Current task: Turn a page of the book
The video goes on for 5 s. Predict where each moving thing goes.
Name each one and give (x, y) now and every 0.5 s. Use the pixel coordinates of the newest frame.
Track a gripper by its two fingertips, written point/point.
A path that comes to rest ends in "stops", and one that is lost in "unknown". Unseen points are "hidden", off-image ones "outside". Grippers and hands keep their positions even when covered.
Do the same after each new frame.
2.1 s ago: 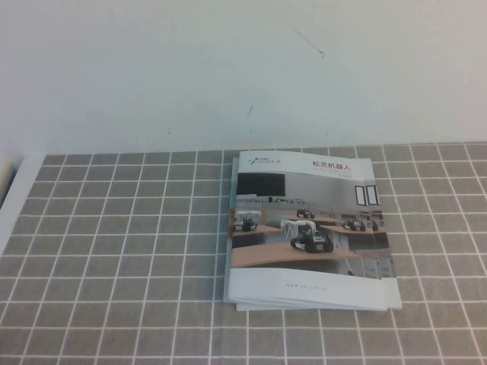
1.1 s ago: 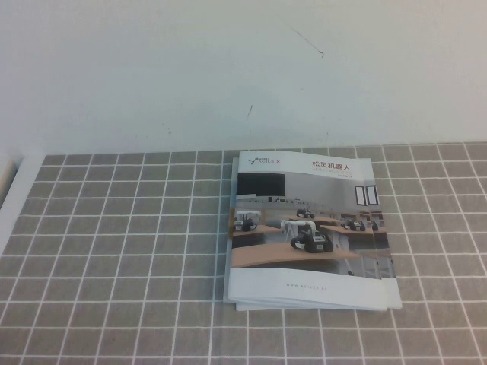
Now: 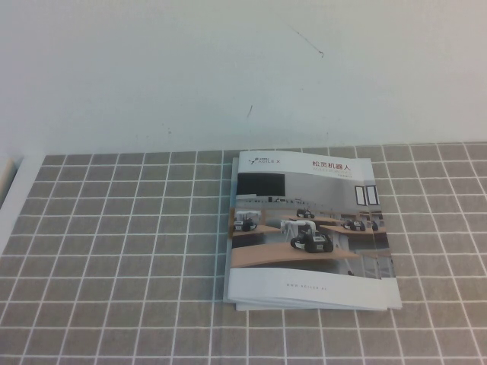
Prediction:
robot's left gripper: outside outside outside (46, 252)/(46, 252) (74, 279)/(74, 279) (139, 199)/(139, 199) (214, 184)/(214, 184) (240, 227)/(240, 227) (241, 252)/(241, 252) (239, 249)/(239, 249) (229, 207)/(229, 207)
robot's right gripper: outside outside outside outside outside (403, 191)/(403, 191) (324, 165)/(324, 165) (345, 175)/(350, 172) (348, 234)/(369, 230) (346, 240)/(368, 237) (341, 221)/(362, 218)

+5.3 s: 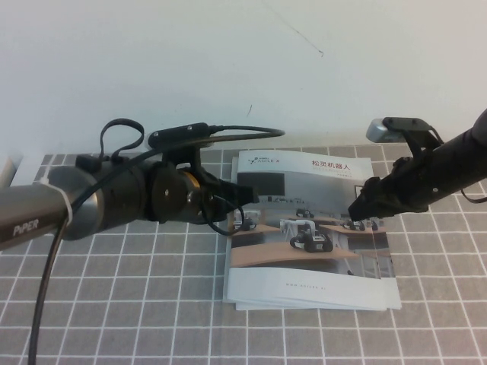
white printed booklet: (307, 230) (307, 230) (307, 230) (307, 231) (307, 231) (307, 231) (306, 230) (304, 220) (302, 215) (301, 216) (289, 216)
robot's left gripper: (240, 207)/(240, 207) (302, 200)/(302, 200) (276, 234)/(276, 234) (269, 229)/(269, 229) (256, 217)/(256, 217) (254, 218)/(254, 218) (253, 231)/(253, 231) (254, 231)/(254, 231) (254, 182)/(254, 182) (348, 195)/(348, 195) (328, 233)/(328, 233)
robot's right gripper: (353, 215)/(375, 212) (362, 219)/(384, 216) (362, 222)/(384, 218) (361, 221)/(382, 217) (360, 221)/(381, 218) (359, 222)/(380, 219) (352, 234)/(373, 234) (321, 214)/(337, 219) (298, 156)/(306, 168) (251, 142)/(260, 152) (243, 142)/(252, 149)

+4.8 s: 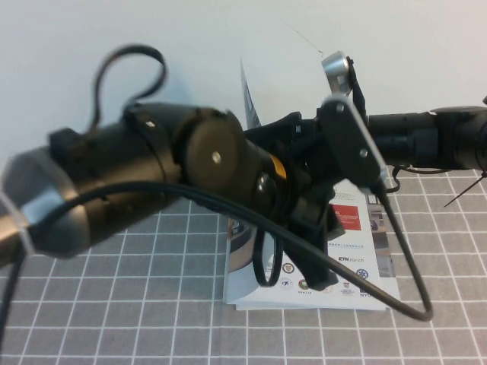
white printed booklet: (301, 217) (271, 216) (242, 215) (231, 221) (232, 227) (231, 221) stops
robot's left gripper: (352, 235)/(352, 235) (292, 200)/(292, 200) (209, 210)/(209, 210) (198, 246)/(198, 246) (207, 217)/(207, 217) (59, 47)/(59, 47) outside outside outside outside outside
robot's right gripper: (244, 142)/(254, 149) (238, 127)/(245, 134) (255, 146)/(262, 143) (291, 246)/(291, 246) (306, 213)/(306, 213) outside outside outside outside stops

